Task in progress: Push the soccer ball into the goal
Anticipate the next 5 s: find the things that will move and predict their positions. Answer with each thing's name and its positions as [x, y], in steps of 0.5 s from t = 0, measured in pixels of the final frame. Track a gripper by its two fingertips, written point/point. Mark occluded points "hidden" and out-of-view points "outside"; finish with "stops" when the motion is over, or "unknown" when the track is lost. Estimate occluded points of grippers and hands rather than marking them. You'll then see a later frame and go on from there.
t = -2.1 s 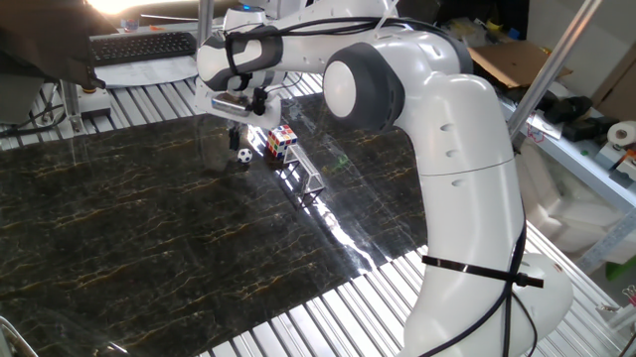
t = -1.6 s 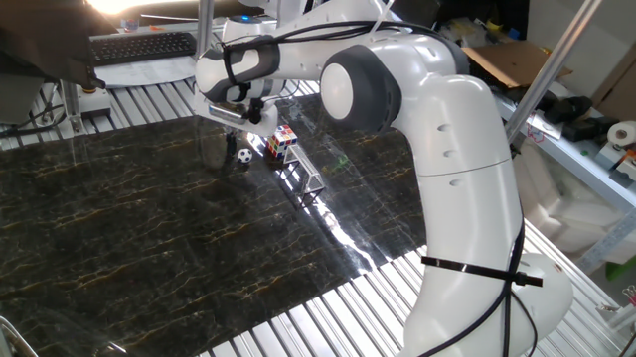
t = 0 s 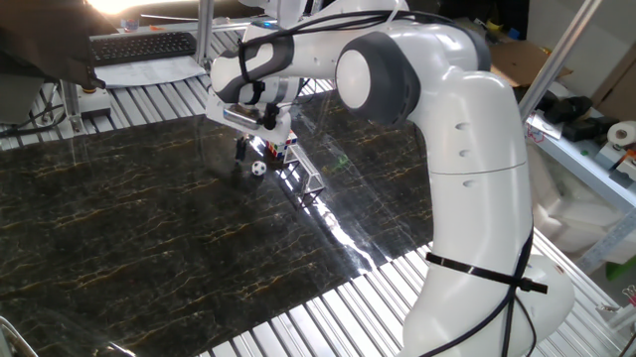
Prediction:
small black and white soccer ball: [258, 169] [253, 177] [251, 182] stops
gripper: [240, 159]/[240, 159] [242, 158]/[242, 158] [237, 167]/[237, 167] [229, 177]/[229, 177] [226, 183]/[226, 183] [223, 188]/[223, 188] [220, 191]/[220, 191] [214, 195]/[214, 195] [220, 193]/[220, 193] [225, 193]/[225, 193] [231, 191]/[231, 191]

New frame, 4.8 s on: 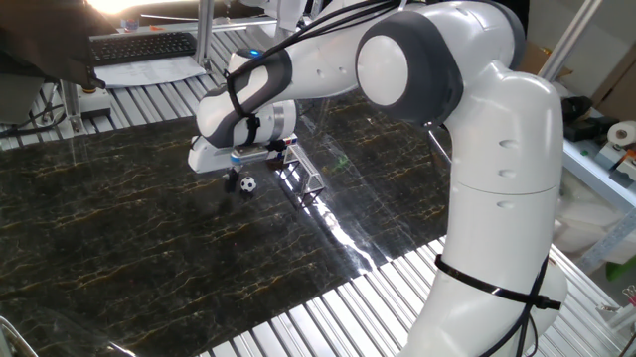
small black and white soccer ball: [248, 184] [248, 184] [248, 184] [256, 180] [265, 174] [271, 172] stops
gripper: [229, 192]/[229, 192] [233, 191]/[233, 191] [236, 187]/[236, 187] [243, 182]/[243, 182] [261, 165]/[261, 165] [255, 171]/[255, 171] [236, 179]/[236, 179] [232, 178]/[232, 178] [234, 177]/[234, 177] [240, 172]/[240, 172] [246, 166]/[246, 166]

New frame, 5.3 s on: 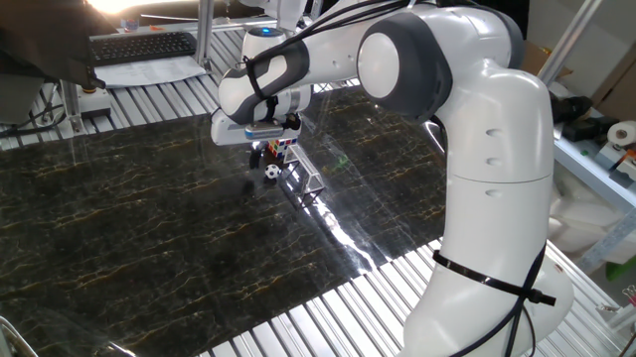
small black and white soccer ball: [272, 172] [272, 172] [272, 172] [272, 172] [276, 171] [286, 170] [297, 169] stops
gripper: [253, 168]/[253, 168] [255, 168]/[255, 168] [256, 171]/[256, 171] [258, 171]/[258, 171] [264, 172]/[264, 172] [273, 172]/[273, 172] [276, 171]/[276, 171] [270, 169]/[270, 169] [257, 163]/[257, 163] [255, 154]/[255, 154] [256, 143]/[256, 143]

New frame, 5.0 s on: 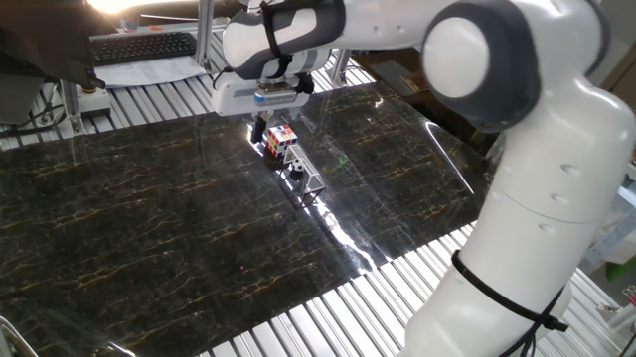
gripper: [256, 143]/[256, 143] [261, 143]/[261, 143] [270, 140]/[270, 140] [282, 139]/[282, 139] [289, 141]/[289, 141] [293, 140]/[293, 140] stops

